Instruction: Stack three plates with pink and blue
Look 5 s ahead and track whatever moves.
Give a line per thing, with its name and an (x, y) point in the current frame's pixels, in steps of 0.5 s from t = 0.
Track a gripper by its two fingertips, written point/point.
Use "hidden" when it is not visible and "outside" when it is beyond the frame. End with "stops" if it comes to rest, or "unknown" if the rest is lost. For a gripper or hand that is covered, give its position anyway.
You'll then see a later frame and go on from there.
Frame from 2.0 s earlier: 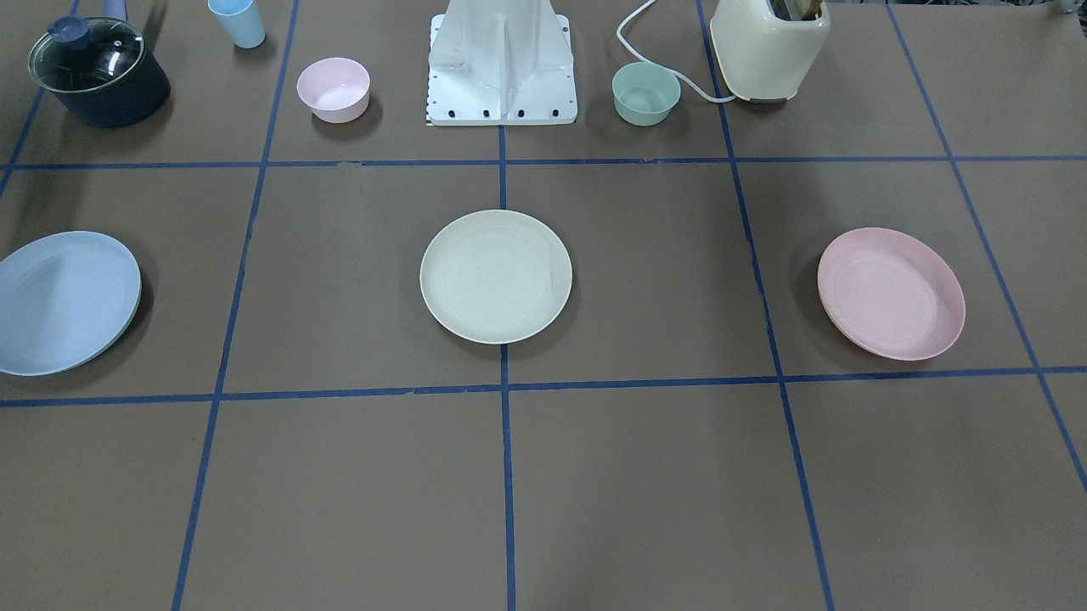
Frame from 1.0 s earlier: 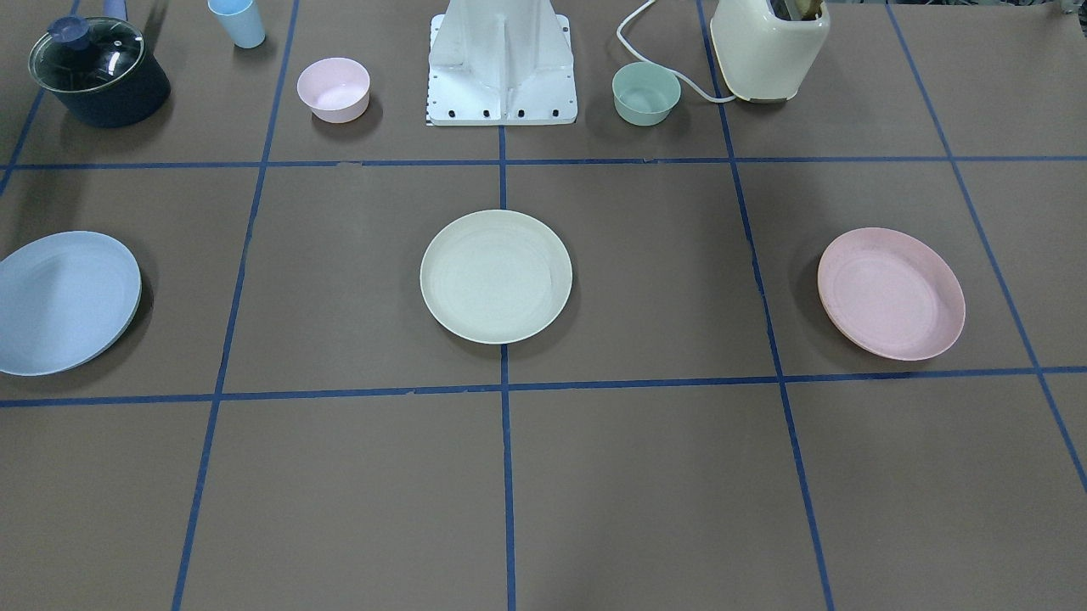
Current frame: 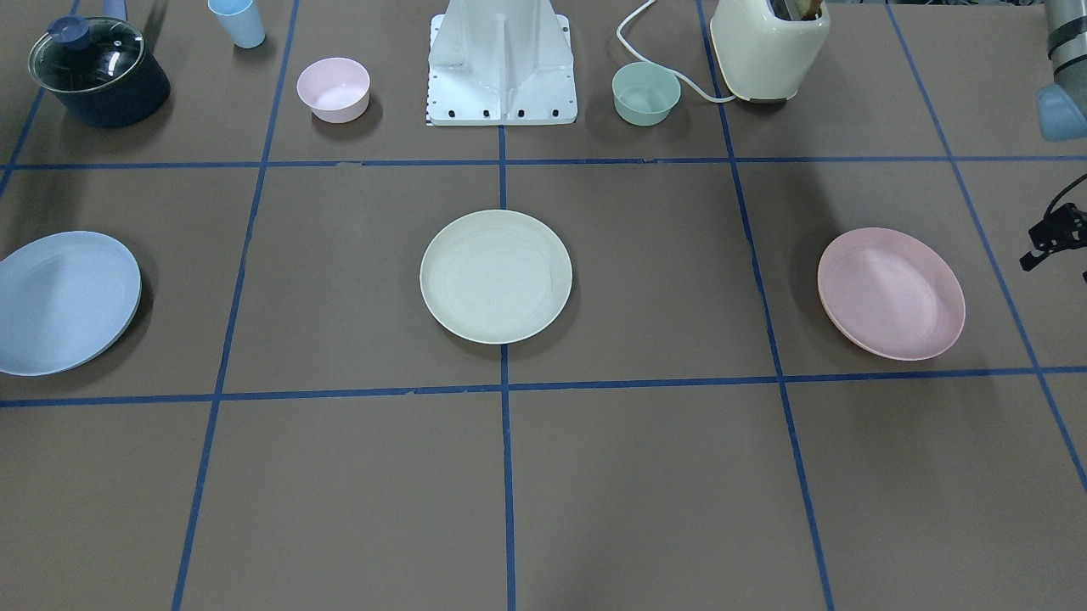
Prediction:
pink plate: (890, 294) (890, 294) (890, 294) (890, 294) (878, 293) (865, 293) (851, 292) (733, 331) (631, 314) (532, 289) (490, 275)
robot's left gripper: (1082, 281)/(1024, 267) (1011, 280)/(961, 270) (980, 284)/(934, 276) (964, 289)/(936, 284) (949, 288)/(947, 288) (940, 284)/(938, 284) (925, 297)/(924, 296) (829, 325)/(827, 325) (629, 296)/(627, 296) (565, 265)/(563, 265) (575, 257)/(573, 257)

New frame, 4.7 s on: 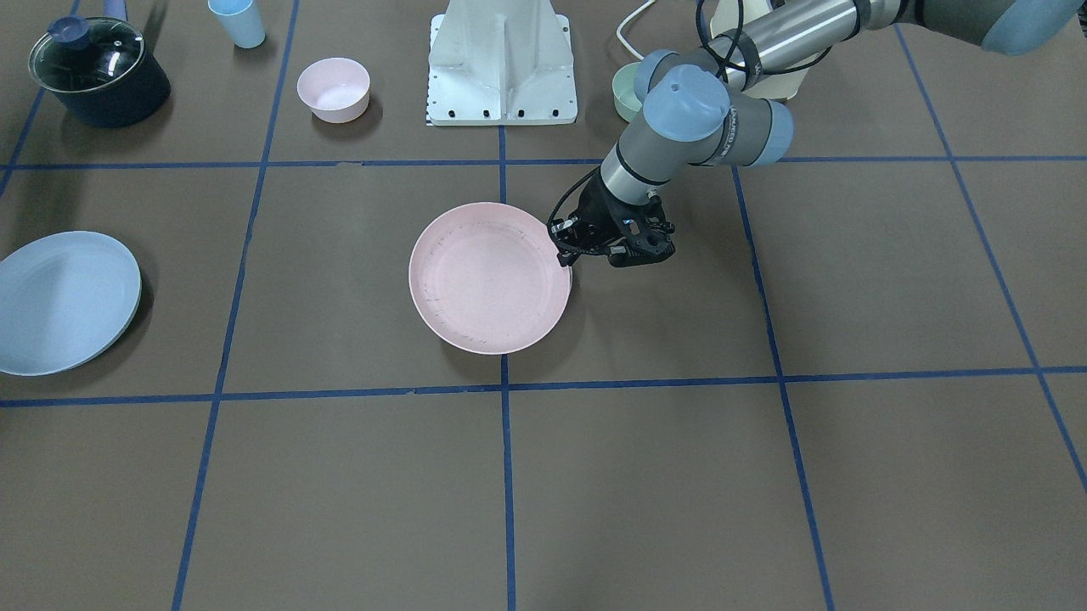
blue plate: (58, 302) (58, 302) (58, 302) (58, 302) (58, 302) (58, 302) (58, 302) (59, 301) (65, 295) (73, 288) (95, 274)
robot's left gripper: (564, 261)/(562, 261) (580, 252)/(578, 252) (572, 244)/(570, 244) (570, 242)/(566, 242) (605, 255)/(560, 256) (650, 281)/(596, 271) (677, 269)/(623, 259) (712, 250)/(659, 238) (720, 247)/(666, 235) stops
robot's right gripper: outside outside outside outside outside outside outside outside (13, 298)/outside (14, 293)/(0, 295) (15, 277)/(12, 277)

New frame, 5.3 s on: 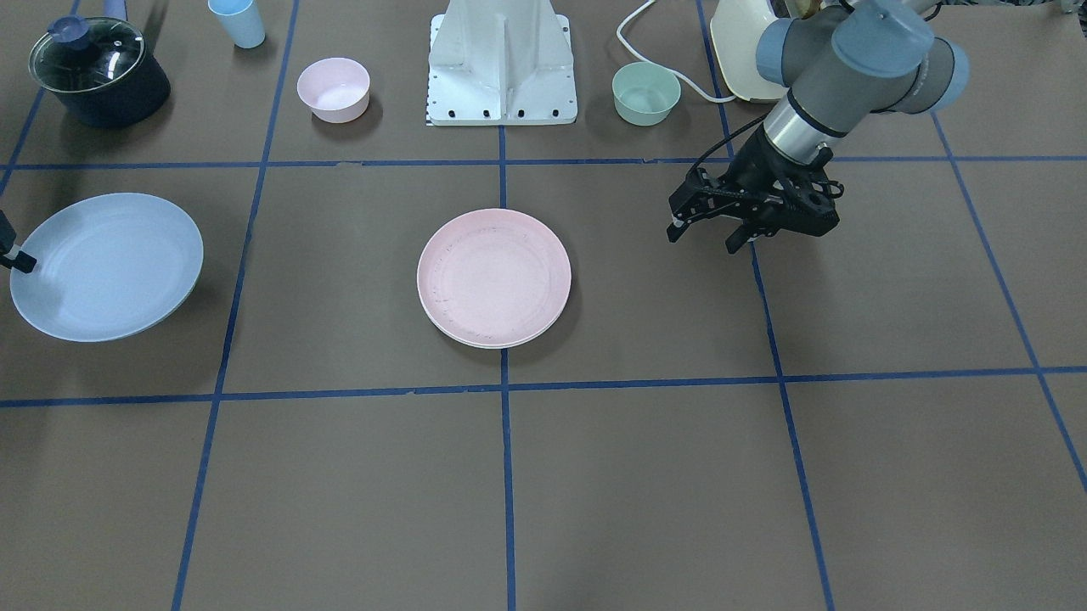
blue plate: (107, 266) (229, 275) (338, 275) (445, 272) (492, 273) stops
robot's left gripper: (726, 250)/(672, 239) (767, 260)/(713, 251) (844, 275)/(785, 263) (852, 277)/(793, 265) (850, 282)/(792, 270) (849, 284)/(791, 273) (866, 288)/(806, 276) (981, 312)/(912, 294) outside/(1040, 295) outside outside
robot's right gripper: (27, 272)/(24, 273) (138, 285)/(136, 285) (341, 284)/(339, 284) (411, 277)/(408, 277) (421, 267)/(418, 267) (428, 265)/(400, 269) (378, 253)/(318, 260) (215, 258)/(138, 266) outside outside outside

